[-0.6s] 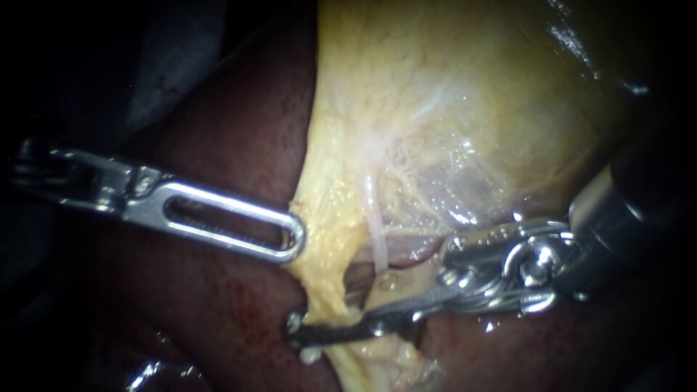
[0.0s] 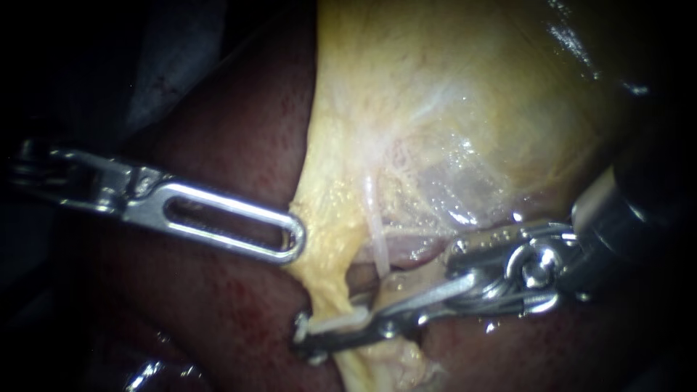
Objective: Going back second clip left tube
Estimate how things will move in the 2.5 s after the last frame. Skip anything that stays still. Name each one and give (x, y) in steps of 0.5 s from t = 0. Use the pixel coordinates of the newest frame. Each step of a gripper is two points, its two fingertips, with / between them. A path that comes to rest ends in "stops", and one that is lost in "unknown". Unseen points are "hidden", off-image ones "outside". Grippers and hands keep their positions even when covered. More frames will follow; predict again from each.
right gripper: (297, 348)/(300, 322) (306, 355)/(317, 304) (317, 345)/(330, 286) (313, 350)/(327, 295) (403, 307)/(409, 248) (489, 264)/(486, 201)

